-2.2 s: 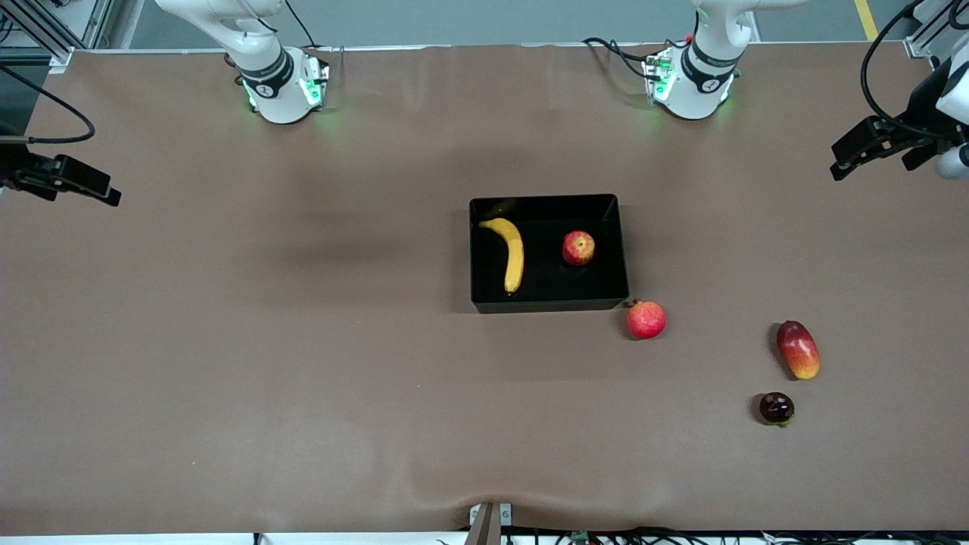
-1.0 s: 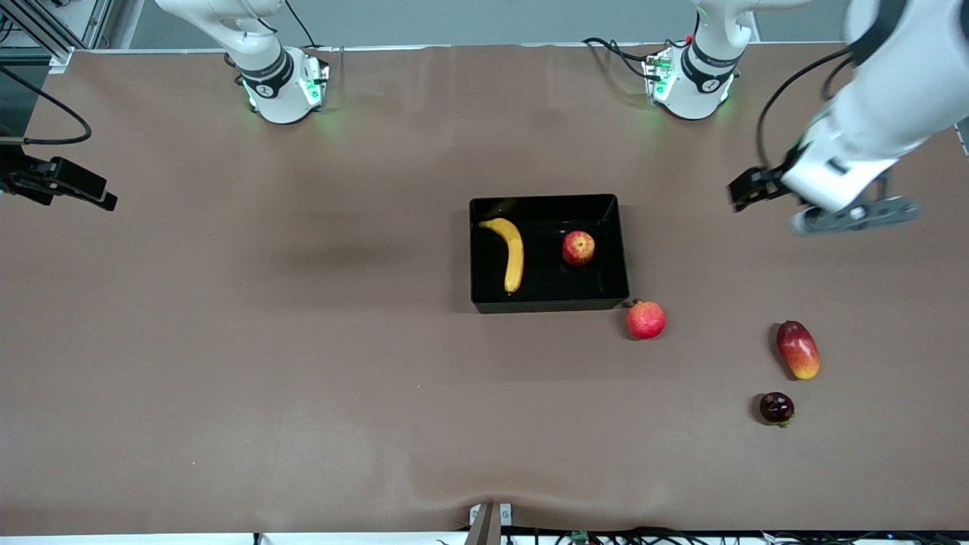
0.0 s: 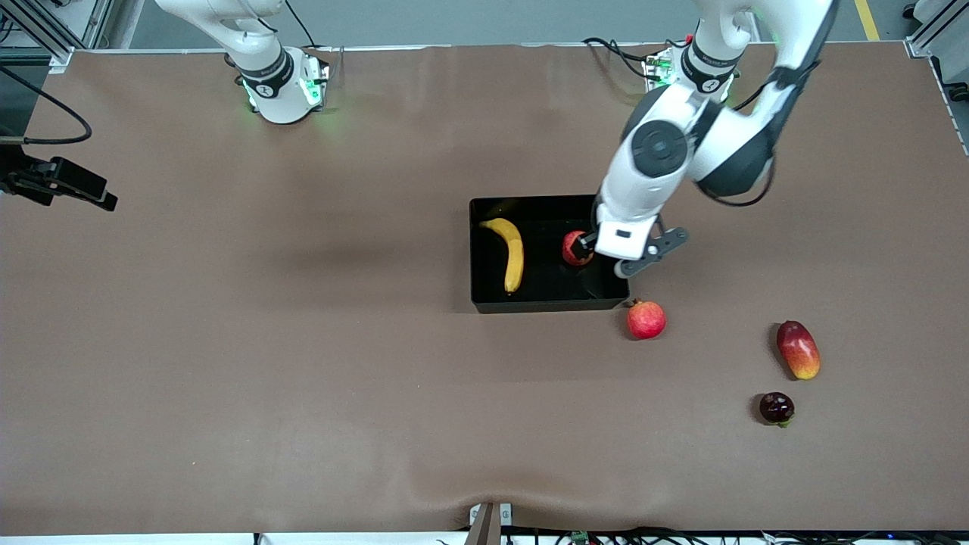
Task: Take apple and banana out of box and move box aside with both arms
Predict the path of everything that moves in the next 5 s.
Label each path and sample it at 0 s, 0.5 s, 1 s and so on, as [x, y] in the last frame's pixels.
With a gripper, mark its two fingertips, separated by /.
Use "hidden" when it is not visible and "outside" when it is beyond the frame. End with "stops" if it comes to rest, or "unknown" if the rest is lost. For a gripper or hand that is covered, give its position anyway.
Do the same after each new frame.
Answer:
red apple: [578, 248] [578, 248] hidden hidden hidden hidden [635, 283] [694, 293] [729, 315] [716, 341] [690, 353]
robot's left gripper: [584, 255]/[621, 232] [568, 263]/[600, 238] [567, 262]/[598, 237] [567, 259]/[592, 238] [561, 262]/[584, 243] [572, 271]/[597, 249] [626, 289]/[657, 268] [690, 306]/[723, 288] [729, 324]/[759, 306] [710, 354]/[738, 339] [668, 363]/[697, 351]
robot's right gripper: [55, 200]/[113, 205] [57, 201]/[115, 205] [58, 201]/[116, 205] [86, 202]/[139, 203] [128, 215]/[180, 213] [202, 252]/[252, 246] [270, 282]/[316, 274] [289, 295]/[333, 289] [291, 306]/[333, 302] [285, 313]/[325, 310] [296, 324]/[335, 319]

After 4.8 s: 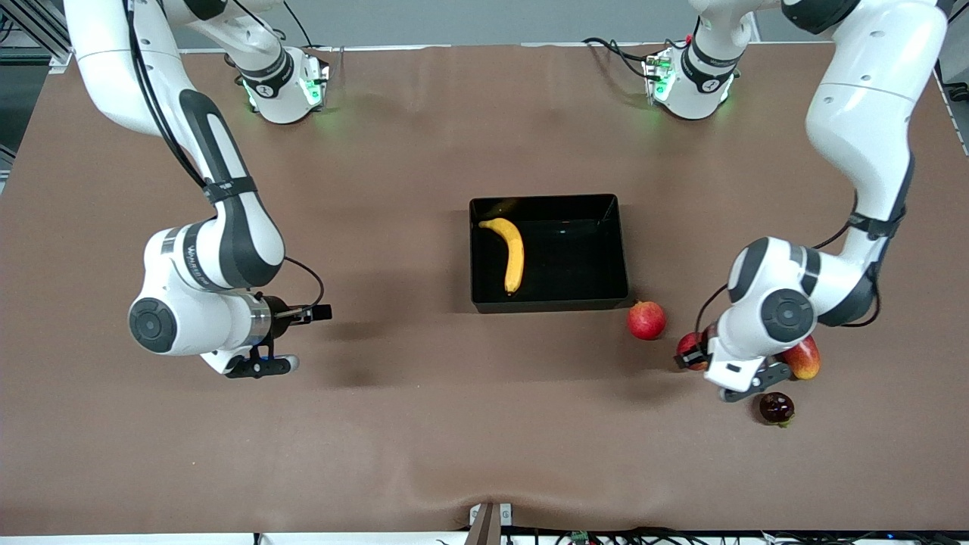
red apple: [695, 351] [684, 356] stops
yellow banana: [510, 251] [510, 251] [510, 251] [510, 251] [510, 251] [510, 251] [510, 251] [510, 251] [514, 251] [513, 259] [515, 275]
robot's left gripper: [684, 360]/[713, 347] [669, 367]/[697, 354] [675, 379]/[713, 361] [606, 335]/[651, 322] [530, 282]/[574, 275] [507, 266]/[548, 260] [501, 263]/[540, 259] [503, 258]/[538, 254] [509, 253]/[529, 251] [508, 261]/[523, 259] [508, 279]/[524, 276]
robot's right gripper: [289, 318]/[329, 313] [300, 326]/[339, 322] [314, 323]/[352, 318] [317, 321]/[355, 315] [322, 321]/[361, 313] [333, 316]/[372, 309] [347, 309]/[386, 303] [361, 302]/[400, 296] [363, 300]/[402, 295] [363, 300]/[402, 294] [377, 291]/[415, 287]

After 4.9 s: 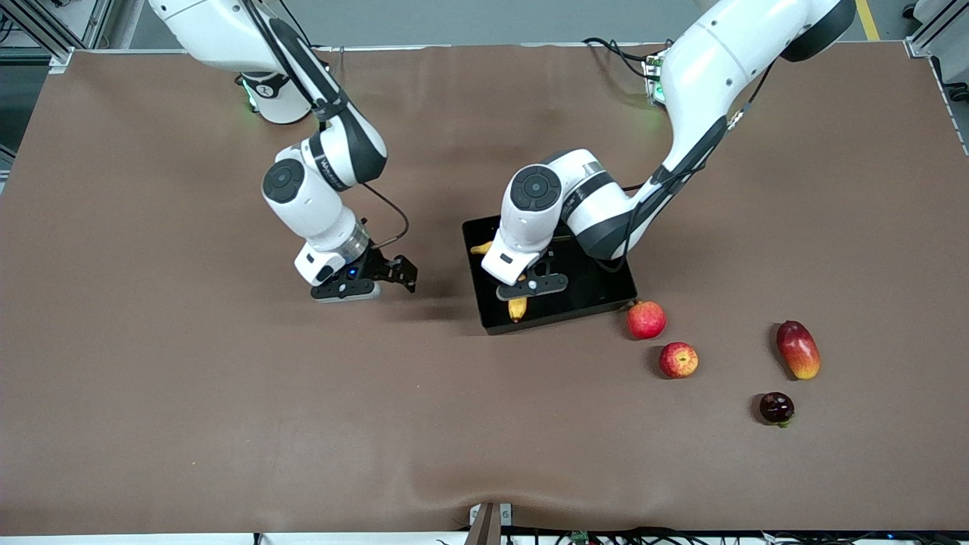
yellow banana: [510, 276] [539, 273] [652, 298] [707, 311] [745, 322] [734, 324] stops
black box: [548, 265] [548, 265] [548, 265] [548, 265] [548, 265] [548, 265] [548, 265] [550, 266] [543, 274] [477, 299] [411, 323]
robot's left gripper: [507, 277]/[523, 275] [533, 273]/[552, 270] [656, 303]/[676, 300] [750, 314]/[768, 312] [742, 328]/[759, 328] [732, 329]/[750, 329] [731, 340]/[774, 342] [787, 339]/[844, 338] [807, 300]/[873, 296] [785, 274]/[847, 267] [770, 260]/[831, 250]
robot's right gripper: [373, 294]/[411, 290] [383, 288]/[421, 284] [396, 280]/[435, 274] [406, 279]/[445, 272] [419, 278]/[459, 269] [438, 273]/[477, 265] [456, 266]/[495, 259] [467, 266]/[493, 261] [479, 266]/[482, 266] [448, 283]/[450, 283] [349, 306]/[351, 306]

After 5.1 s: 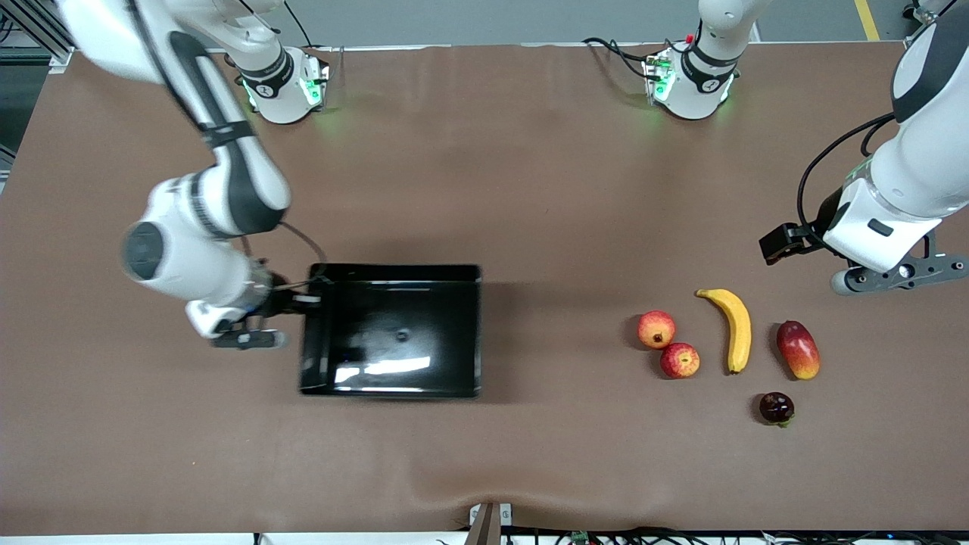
black box: [392, 330] [277, 333] [233, 325] [216, 324] stops
robot's left gripper: [770, 259]/[831, 249] [775, 251]/[838, 240] [778, 237]/[845, 224] [784, 212]/[852, 197] [800, 195]/[868, 182] [814, 183]/[882, 172] stops
robot's right gripper: [317, 312]/[319, 312] [203, 312]/[205, 312] [147, 294]/[149, 294] [155, 303]/[157, 303] [159, 301]/[161, 302] [156, 298]/[179, 300] [131, 315]/[163, 316] [112, 343]/[152, 339] [112, 322]/[157, 318] [105, 266]/[159, 264] [82, 210]/[140, 210]

